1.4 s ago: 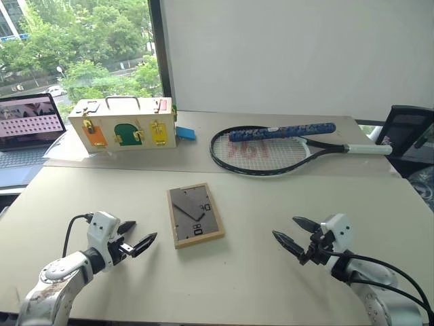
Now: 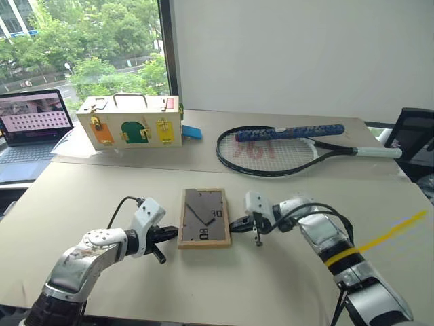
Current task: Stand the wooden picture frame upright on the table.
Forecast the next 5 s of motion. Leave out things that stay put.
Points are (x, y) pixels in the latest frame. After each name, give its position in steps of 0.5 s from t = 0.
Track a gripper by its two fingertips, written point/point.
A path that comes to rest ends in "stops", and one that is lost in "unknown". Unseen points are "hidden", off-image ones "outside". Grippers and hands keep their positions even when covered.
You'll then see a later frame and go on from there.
wooden picture frame: (204, 217) (206, 227) (208, 227) (205, 227) (215, 226) (216, 223) (218, 221) (218, 220) (223, 217) (228, 212) (217, 209)
left gripper: (179, 233)/(178, 228) (179, 246)/(177, 242) (170, 225)/(165, 223) (183, 247)/(179, 246) (206, 239)/(201, 241) (211, 236)/(205, 239) (210, 238)/(205, 240) (209, 235)/(204, 237) (213, 231)/(208, 233) (216, 224)/(210, 226) (202, 219)/(198, 221)
right gripper: (229, 229)/(229, 225) (232, 236)/(233, 233) (254, 232)/(256, 229) (252, 232)/(254, 230) (239, 235)/(241, 233) (239, 237)/(240, 234) (245, 230)/(246, 226) (259, 206)/(261, 199) (228, 219)/(233, 198) (236, 227)/(241, 199) (263, 204)/(271, 175)

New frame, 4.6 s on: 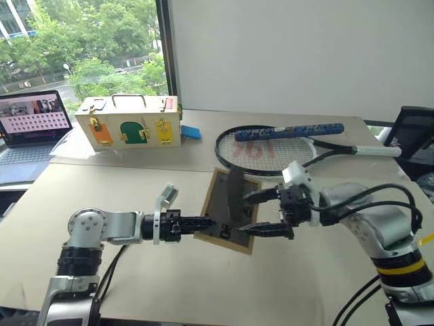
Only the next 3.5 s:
wooden picture frame: (229, 211) (214, 209) (216, 206) (218, 206) (214, 179) (210, 175) (207, 185) (207, 187)
left gripper: (216, 222)/(211, 224) (199, 218)/(195, 221) (201, 213)/(196, 216) (202, 217)/(197, 220) (172, 215)/(162, 213) (159, 221)/(147, 215) (164, 226)/(151, 218) (160, 223)/(145, 214)
right gripper: (238, 229)/(242, 199) (269, 198)/(278, 169) (239, 192)/(241, 163) (239, 197)/(234, 182) (227, 192)/(228, 184) (214, 196)/(218, 193) (210, 208)/(214, 204) (219, 214)/(231, 201)

